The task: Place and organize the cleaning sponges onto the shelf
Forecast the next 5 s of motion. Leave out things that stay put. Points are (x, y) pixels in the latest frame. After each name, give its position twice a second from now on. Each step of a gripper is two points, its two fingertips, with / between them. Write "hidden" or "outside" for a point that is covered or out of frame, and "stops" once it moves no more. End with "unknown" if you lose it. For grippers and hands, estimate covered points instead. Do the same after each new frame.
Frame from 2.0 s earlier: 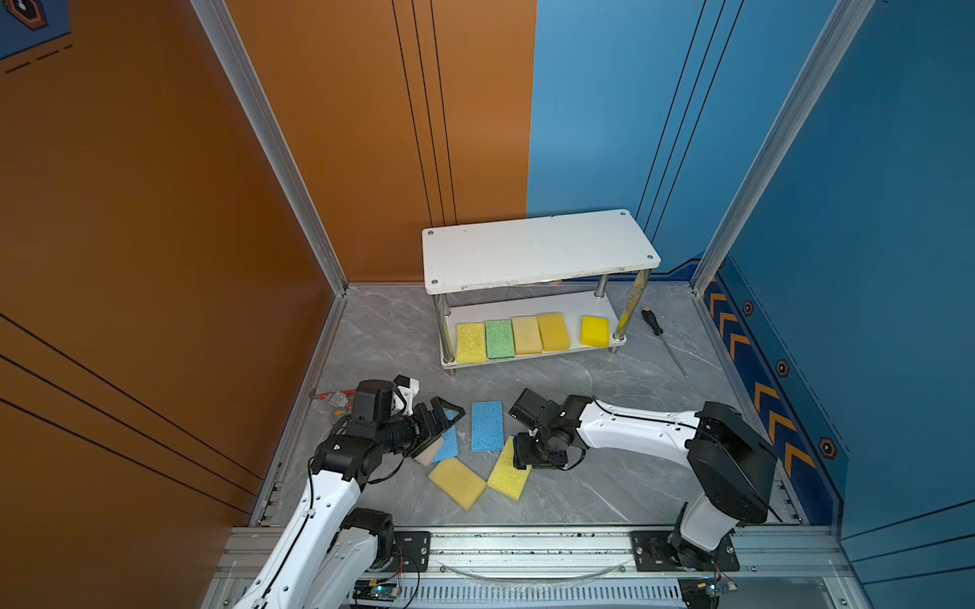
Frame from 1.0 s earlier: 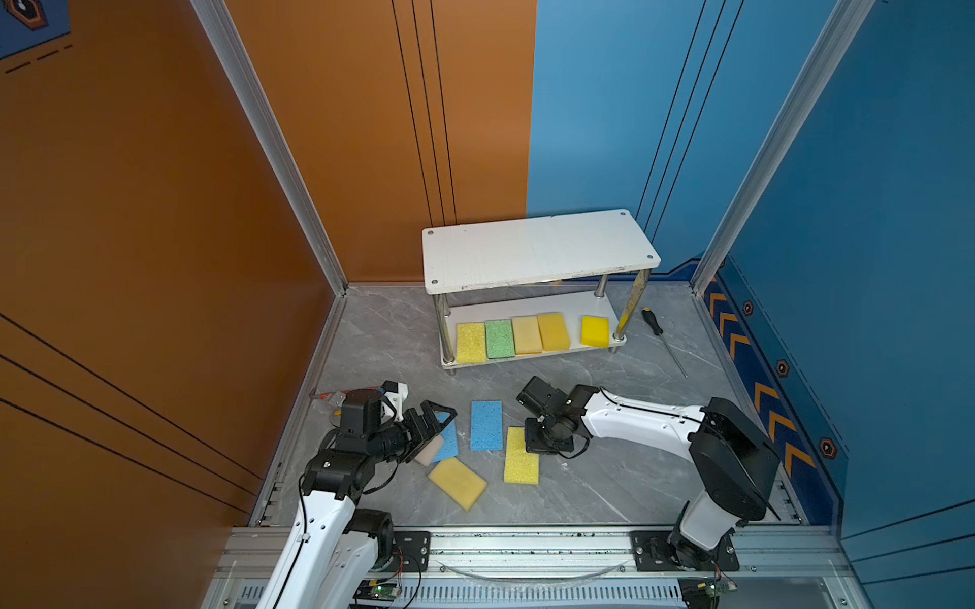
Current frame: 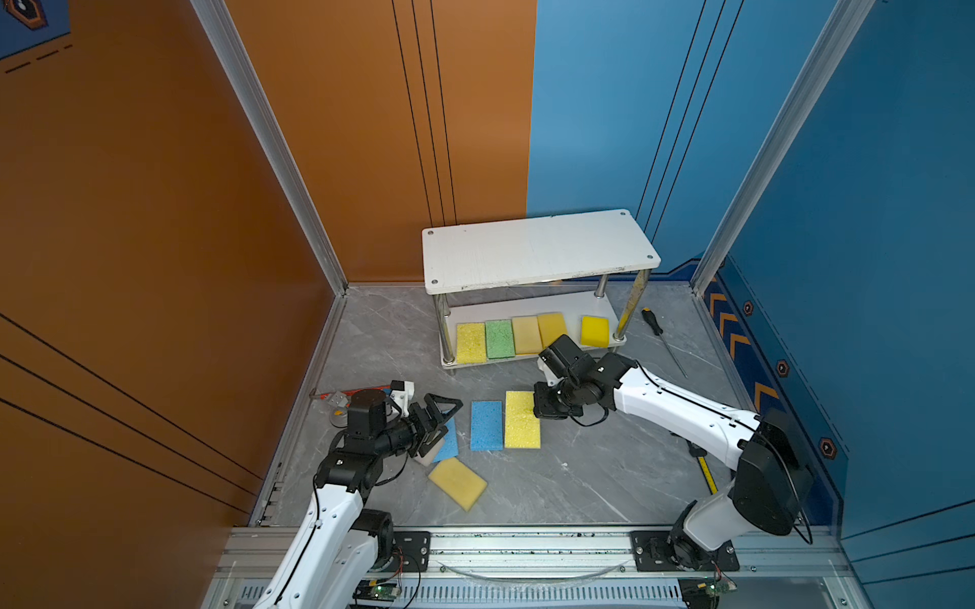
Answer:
yellow sponge: (523, 420) (506, 413) (494, 409) (489, 411) (485, 414) (480, 414) (479, 413) (478, 412) (477, 407) (478, 401) (483, 381)
robot's left gripper: (448, 428)/(461, 404) (460, 420)/(472, 398) (466, 415)/(477, 393) (470, 409)/(479, 388) (473, 407)/(481, 389) (476, 401)/(479, 393) (477, 397)/(477, 396) (476, 396)/(476, 395) (474, 393)/(475, 392) (474, 384)/(474, 383) (478, 363)/(478, 362)
robot's right gripper: (535, 412)/(537, 412) (518, 405)/(520, 405) (505, 397)/(506, 397) (502, 400)/(503, 400) (497, 405)/(498, 405) (492, 404)/(493, 404) (489, 403)/(492, 403) (487, 401)/(493, 402) (489, 401)/(506, 402) (500, 392)/(518, 396) (495, 392)/(510, 396)

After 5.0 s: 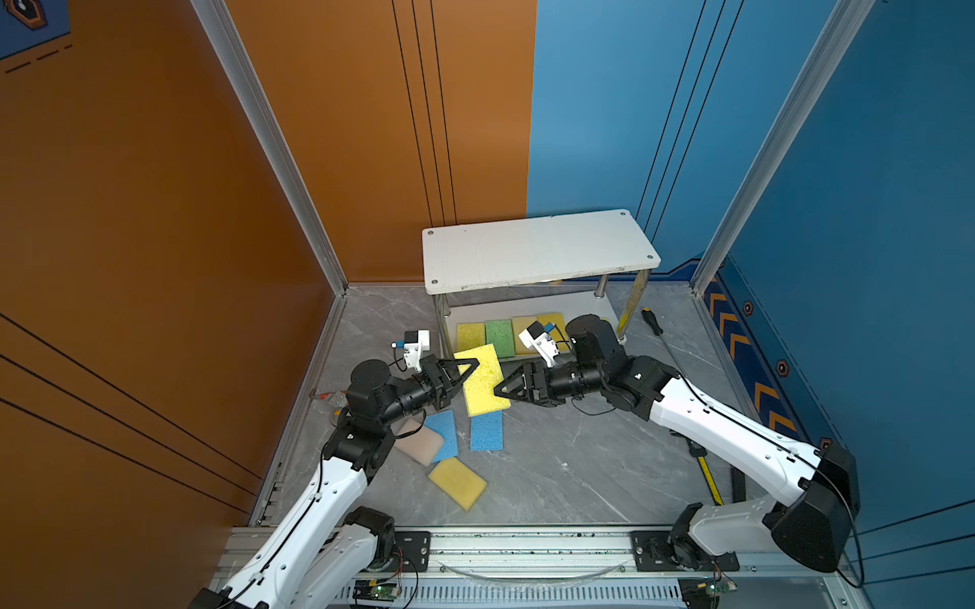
yellow sponge: (483, 381) (484, 378) (484, 364) (483, 332) (460, 271) (453, 252) (449, 262) stops
robot's left gripper: (478, 363)/(478, 362) (482, 362)/(483, 361) (480, 364)/(481, 355) (449, 370)/(459, 352) (416, 386)/(432, 364) (409, 389)/(425, 364) (407, 391)/(421, 364) (407, 391)/(420, 364) (408, 393)/(420, 366) (408, 401)/(421, 373) (407, 410)/(423, 384)
robot's right gripper: (495, 392)/(510, 396) (493, 390)/(502, 394) (497, 390)/(499, 391) (493, 349)/(494, 349) (470, 281)/(471, 282) (457, 276)/(459, 277) (452, 265)/(462, 274) (453, 262)/(469, 270) (444, 270)/(468, 269) (445, 269)/(481, 262) (460, 264)/(498, 260)

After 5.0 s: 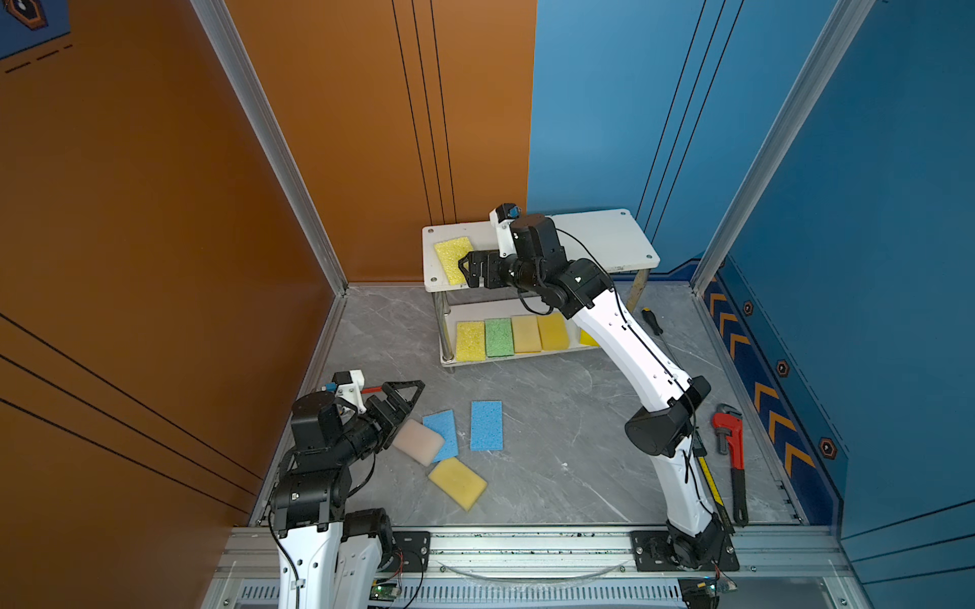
robot's left gripper: (407, 410)/(423, 384) (411, 411)/(428, 385) (411, 412)/(429, 386) (410, 416)/(429, 390) (410, 417)/(429, 391) (427, 441)/(450, 415) (432, 449)/(458, 421) (429, 442)/(452, 411) (428, 438)/(448, 408) (427, 444)/(446, 414) (427, 446)/(446, 416)
robot's right gripper: (460, 264)/(498, 260) (465, 262)/(503, 260) (452, 266)/(486, 270) (438, 270)/(472, 274) (462, 288)/(498, 289) (519, 390)/(554, 390) (509, 416)/(540, 417) (494, 423)/(519, 424) (480, 433)/(506, 432) stops

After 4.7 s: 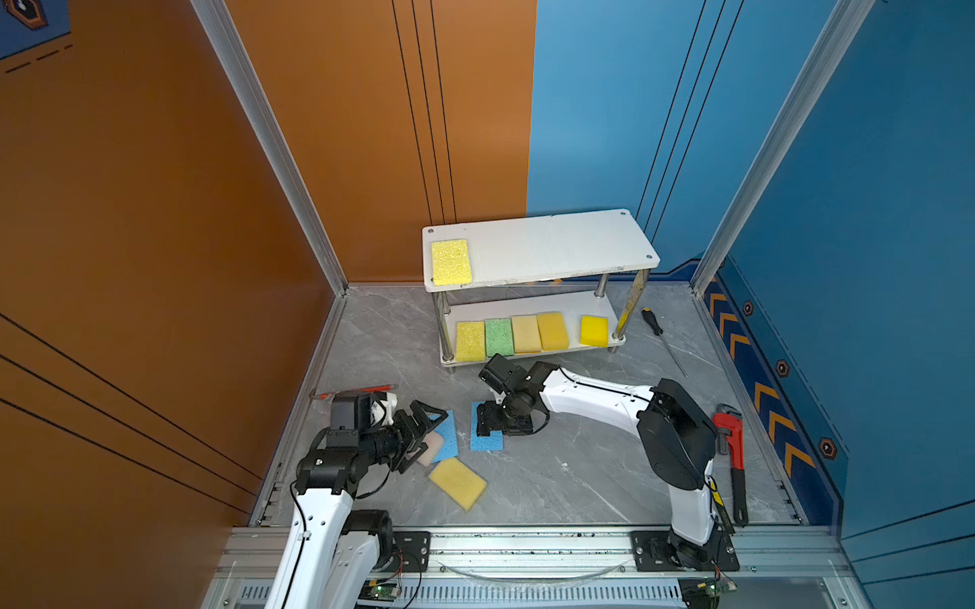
blue sponge: (486, 425) (486, 425) (483, 425) (482, 425) (481, 425) (481, 425) (481, 425) (480, 424) (484, 412) (476, 411) (469, 410)
robot's right gripper: (478, 434)/(507, 433) (478, 432)/(507, 432) (488, 434)/(500, 434) (499, 433)/(500, 433) (522, 417)/(522, 417) (495, 428)/(510, 428) (488, 433)/(502, 433) (492, 432)/(493, 432) (500, 415)/(500, 415) (503, 410)/(503, 410) (492, 415)/(493, 415)

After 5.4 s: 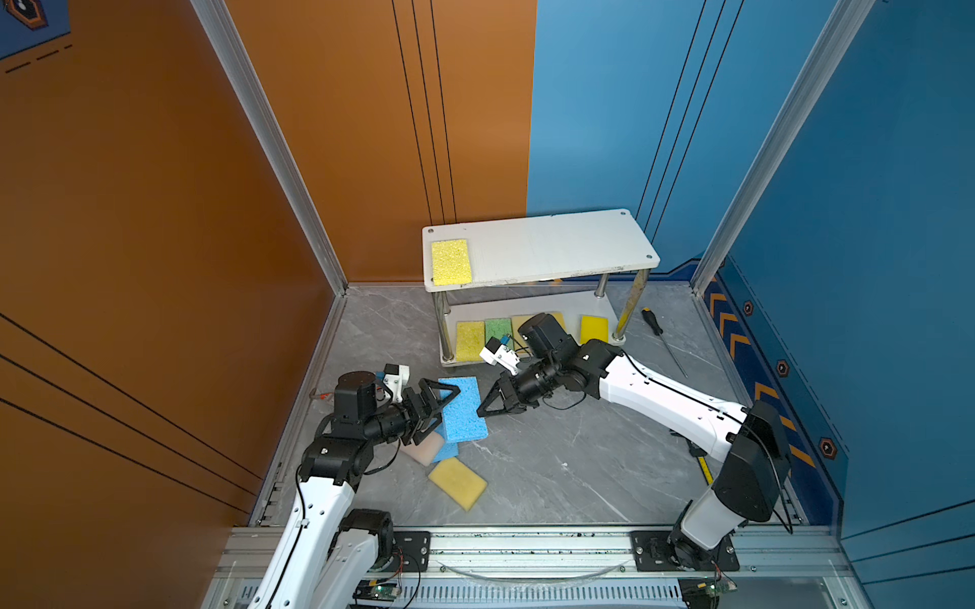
blue sponge: (463, 410) (457, 412) (454, 410) (448, 389) (444, 374) (444, 371) (449, 365) (464, 337) (500, 253) (510, 231) (505, 238)
robot's left gripper: (444, 415)/(458, 390) (453, 399)/(457, 391) (451, 392)/(452, 390) (439, 363)/(439, 362) (436, 354)/(437, 353) (435, 352)/(435, 350) (425, 362)/(429, 335) (415, 372)/(419, 343) (414, 389)/(421, 360) (415, 406)/(427, 374) (416, 407)/(430, 375)
robot's right gripper: (479, 414)/(479, 414) (474, 417)/(475, 417) (463, 400)/(479, 402) (459, 375)/(479, 380) (454, 374)/(469, 379) (458, 376)/(461, 378) (462, 373)/(464, 374) (479, 350)/(481, 351) (516, 265)/(517, 266) (519, 243)/(521, 245) (520, 243)/(522, 245)

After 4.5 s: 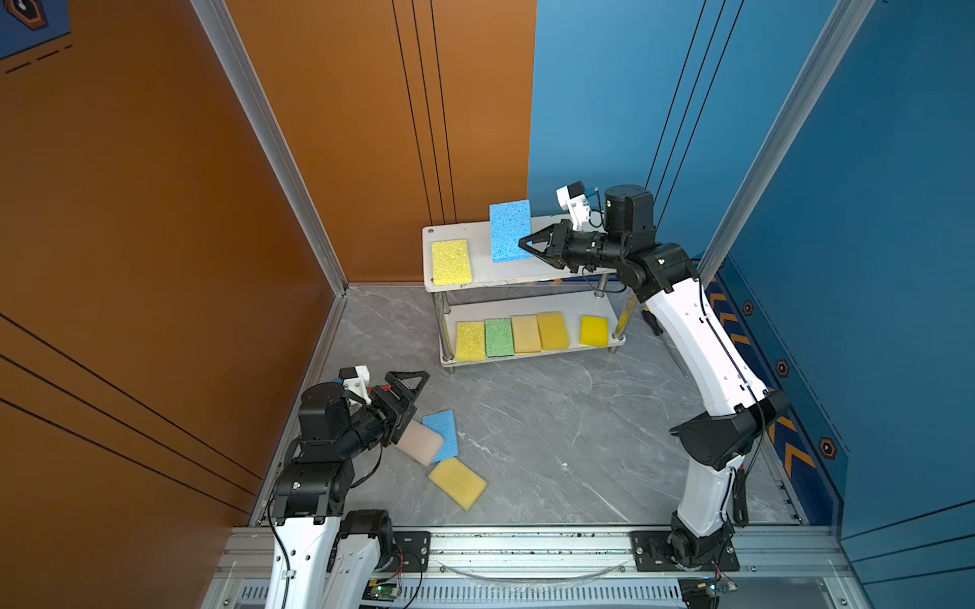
blue sponge: (510, 230) (505, 238) (498, 246) (490, 252) stops
robot's left gripper: (415, 406)/(427, 374) (416, 407)/(430, 375) (413, 407)/(427, 376) (410, 407)/(423, 375) (410, 407)/(422, 375) (410, 407)/(423, 375) (410, 407)/(422, 375) (410, 408)/(422, 376) (412, 420)/(424, 388) (412, 431)/(425, 397) (411, 441)/(425, 405)
robot's right gripper: (520, 243)/(522, 245) (519, 244)/(521, 246) (505, 257)/(507, 259) (498, 260)/(501, 262) (498, 264)/(501, 266) (499, 256)/(511, 265) (504, 259)/(518, 268) (510, 256)/(525, 264) (521, 315)/(540, 315) (504, 399)/(525, 390) (490, 442)/(511, 430)

